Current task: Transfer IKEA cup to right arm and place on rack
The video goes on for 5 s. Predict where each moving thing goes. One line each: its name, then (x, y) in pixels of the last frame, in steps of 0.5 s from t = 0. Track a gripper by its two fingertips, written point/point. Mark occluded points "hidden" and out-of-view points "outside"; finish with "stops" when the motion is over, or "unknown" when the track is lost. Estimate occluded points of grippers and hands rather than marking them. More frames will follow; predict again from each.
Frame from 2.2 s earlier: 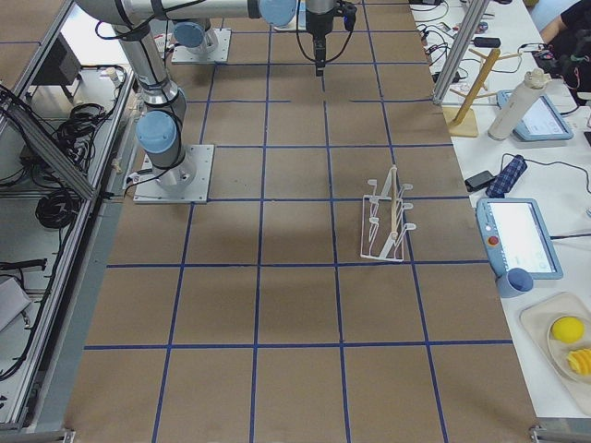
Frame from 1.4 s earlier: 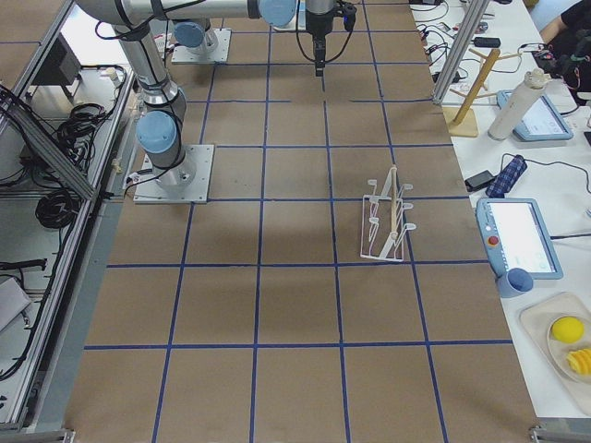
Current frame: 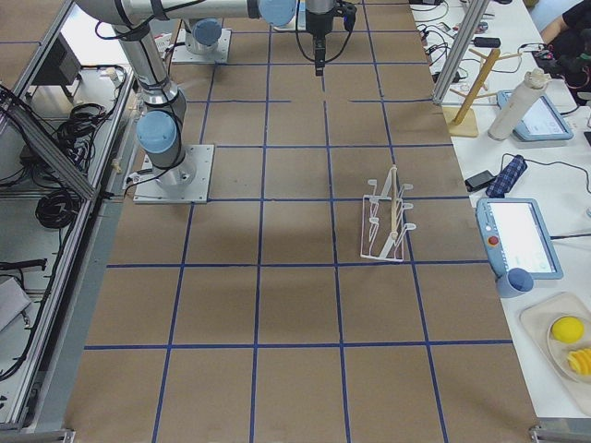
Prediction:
robot's left gripper: outside outside outside outside/(305, 3) (310, 3)/(304, 7) (309, 6)/(304, 10) (308, 7)/(307, 7) outside (316, 6)/(316, 6) (321, 14)/(321, 14) (313, 14)/(313, 13)
robot's right gripper: (318, 57)/(319, 75) (318, 57)/(318, 75) (318, 57)/(318, 75) (319, 57)/(319, 75) (323, 62)/(322, 81) (327, 78)/(324, 98) (330, 100)/(322, 121) (326, 106)/(312, 131) (314, 81)/(293, 106) (312, 50)/(285, 68) (316, 28)/(286, 39)

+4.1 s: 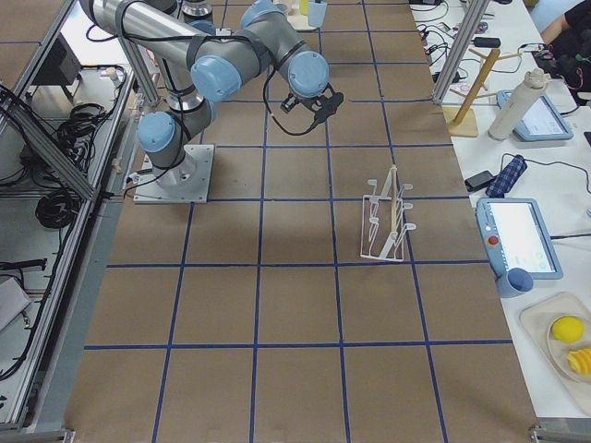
robot's left gripper: (317, 9)/(317, 9) (320, 14)/(320, 14) (312, 13)/(312, 13) (309, 9)/(309, 8) (308, 8)/(308, 8) (308, 9)/(308, 9) (308, 10)/(308, 9) (308, 10)/(308, 10) (308, 10)/(308, 9) (307, 11)/(308, 10) (304, 17)/outside
robot's right gripper: (313, 77)/(291, 100) (312, 46)/(285, 62) (317, 26)/(287, 36) (318, 22)/(287, 28) (321, 21)/(290, 21) (324, 18)/(294, 15) (323, 9)/(294, 6) (322, 2)/outside (321, 2)/outside (323, 3)/(302, 1) (328, 12)/(307, 13)

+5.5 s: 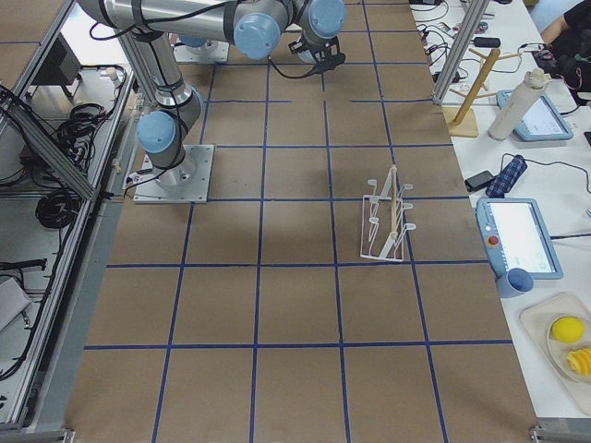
light blue cup: (310, 51) (326, 89) (341, 127) (353, 144) (365, 161) (370, 174) (368, 181) (366, 189) stops
robot's left gripper: (314, 25)/(326, 9) (323, 22)/(334, 17) (322, 5)/(327, 10) outside outside stops
robot's right gripper: (319, 39)/(300, 48) (322, 76)/(309, 90) (343, 112)/(335, 127) (361, 143)/(356, 157) (368, 155)/(364, 169) (373, 163)/(369, 177) (376, 165)/(372, 181) (374, 154)/(369, 175) (361, 119)/(356, 140) (347, 79)/(343, 99) (327, 59)/(324, 78)

